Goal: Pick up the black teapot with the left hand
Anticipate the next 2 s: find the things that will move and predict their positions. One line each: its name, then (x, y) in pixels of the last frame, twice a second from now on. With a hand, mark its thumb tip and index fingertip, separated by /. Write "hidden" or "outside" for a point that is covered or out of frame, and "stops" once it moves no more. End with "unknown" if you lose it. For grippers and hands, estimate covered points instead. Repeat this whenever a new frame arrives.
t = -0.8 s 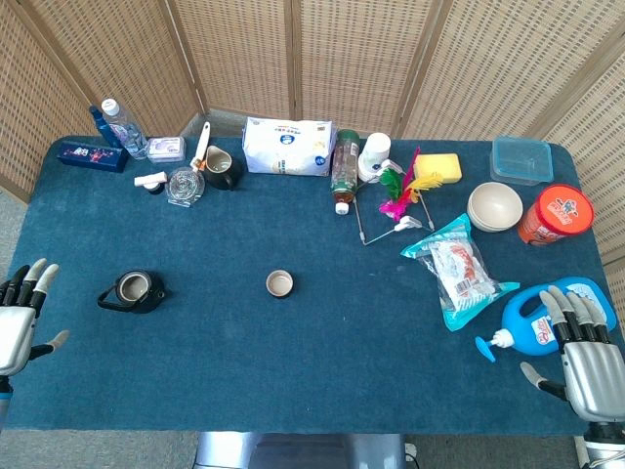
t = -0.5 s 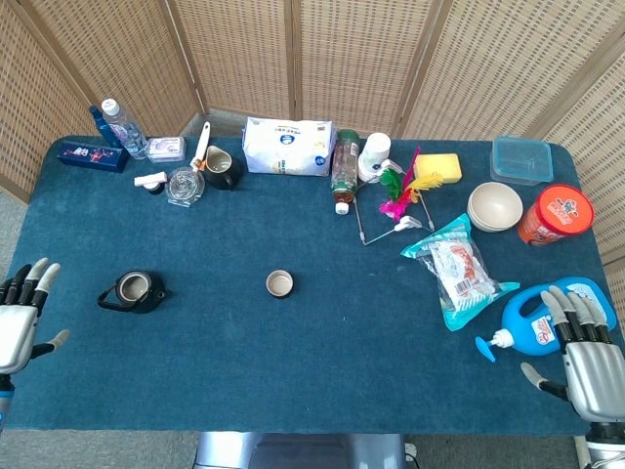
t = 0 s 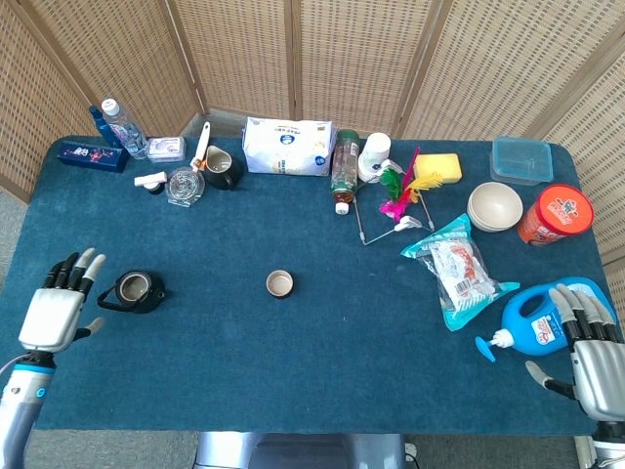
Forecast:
black teapot: (136, 291) (136, 291) (136, 291) (140, 292) (157, 279)
left robot hand: (103, 320)/(103, 256) (119, 312)/(125, 246) (115, 306)/(120, 277) (123, 299)/(131, 272) (145, 276)/(156, 250)

